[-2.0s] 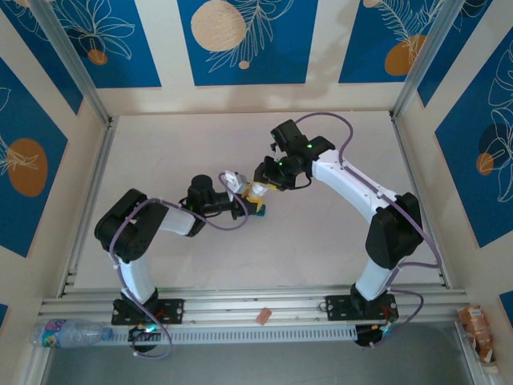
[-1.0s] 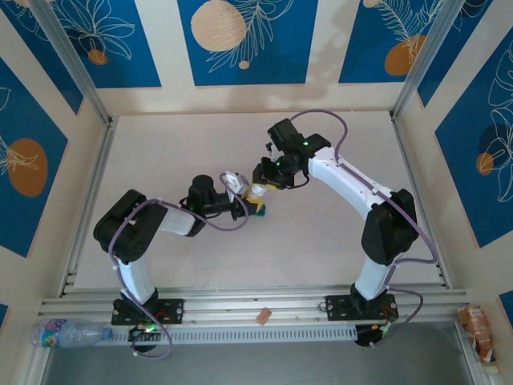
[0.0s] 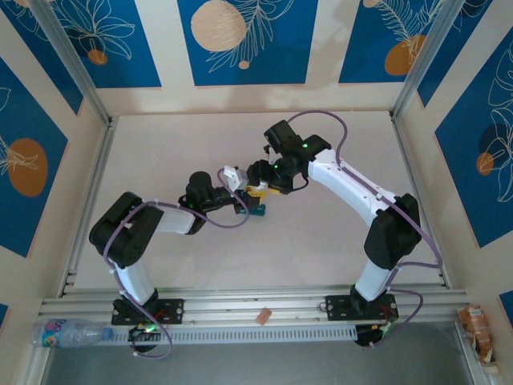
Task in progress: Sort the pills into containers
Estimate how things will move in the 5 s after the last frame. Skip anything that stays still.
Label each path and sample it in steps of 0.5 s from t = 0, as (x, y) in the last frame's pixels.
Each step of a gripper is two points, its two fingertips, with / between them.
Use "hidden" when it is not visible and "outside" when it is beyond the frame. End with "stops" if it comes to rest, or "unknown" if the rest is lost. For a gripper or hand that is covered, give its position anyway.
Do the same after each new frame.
robot's right gripper: (250, 185)/(269, 189) (252, 174)/(276, 177) (267, 162)/(286, 159) (264, 170)/(281, 165) (261, 174)/(275, 170) (262, 178)/(271, 175) (261, 180)/(270, 177) (258, 182)/(267, 183) (258, 181)/(269, 184) (255, 184)/(273, 188) (262, 178)/(283, 184)

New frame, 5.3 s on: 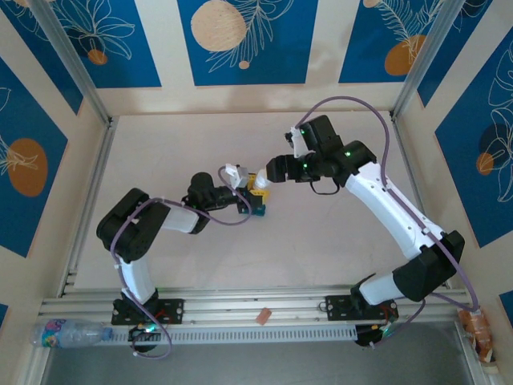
robot's right gripper: (270, 174)/(290, 173) (263, 173)/(281, 165) (263, 174)/(273, 169) (265, 173)/(273, 170) (263, 173)/(272, 172) (259, 174)/(268, 172) (259, 177)/(268, 177) (260, 180)/(270, 182) (260, 178)/(269, 180) (259, 178)/(270, 181) (261, 165)/(283, 172)

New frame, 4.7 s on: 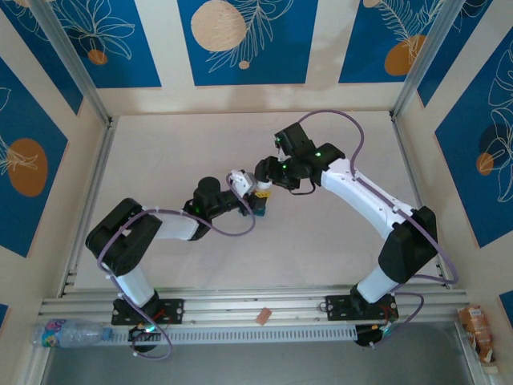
white pill bottle: (264, 183) (269, 176) (266, 171) (267, 172) (267, 173) (267, 175) (266, 178) (268, 174) stops
robot's right gripper: (258, 178)/(273, 182) (268, 158)/(289, 165) (277, 159)/(296, 155) (268, 167)/(283, 161) (265, 168)/(278, 163) (265, 168)/(273, 166) (264, 170)/(274, 172) (266, 166)/(283, 170) (274, 155)/(292, 155) (269, 167)/(284, 162) (268, 167)/(282, 163)

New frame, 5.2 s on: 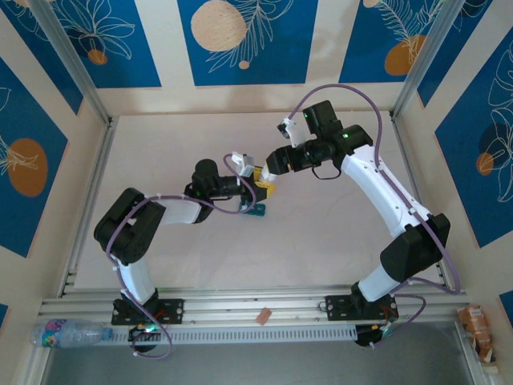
white pill bottle: (269, 172) (268, 173) (266, 176) (265, 179) (267, 173) (268, 172) (266, 170) (270, 162) stops
robot's left gripper: (273, 177)/(275, 186) (273, 176)/(275, 186) (272, 179)/(274, 188) (269, 183)/(272, 192) (272, 177)/(275, 186) (272, 176)/(275, 185) (271, 174)/(274, 183) (274, 161)/(277, 172) (276, 164)/(278, 174) stops
robot's right gripper: (268, 167)/(281, 163) (266, 168)/(275, 165) (264, 169)/(273, 169) (262, 172)/(273, 174) (263, 166)/(283, 172) (286, 152)/(307, 160) (286, 154)/(306, 159) (279, 154)/(297, 153) (276, 147)/(294, 141) (267, 150)/(285, 140) (268, 156)/(282, 147)

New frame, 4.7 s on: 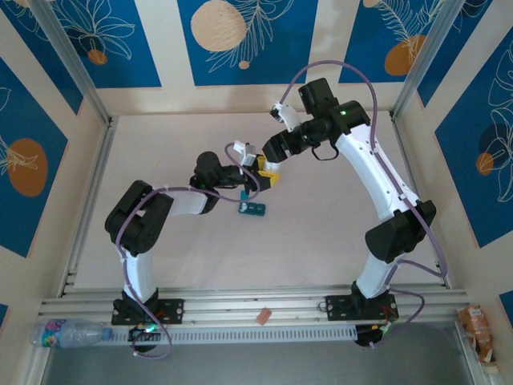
robot's right gripper: (266, 154)/(282, 145) (268, 156)/(281, 148) (269, 160)/(278, 155) (268, 162)/(277, 160) (269, 164)/(283, 164) (275, 158)/(296, 156) (269, 151)/(286, 141) (270, 156)/(284, 147) (270, 158)/(279, 154) (268, 161)/(277, 158) (268, 161)/(278, 162)

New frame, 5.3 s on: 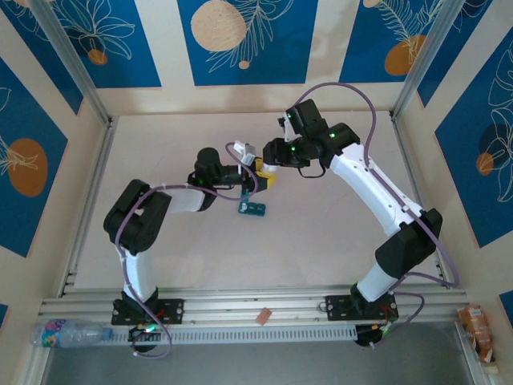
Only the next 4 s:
robot's right gripper: (267, 158)/(281, 159) (270, 149)/(290, 148) (274, 151)/(290, 142) (268, 155)/(281, 147) (267, 156)/(274, 151) (266, 158)/(276, 157) (265, 158)/(278, 159) (273, 147)/(292, 143) (269, 155)/(283, 144)

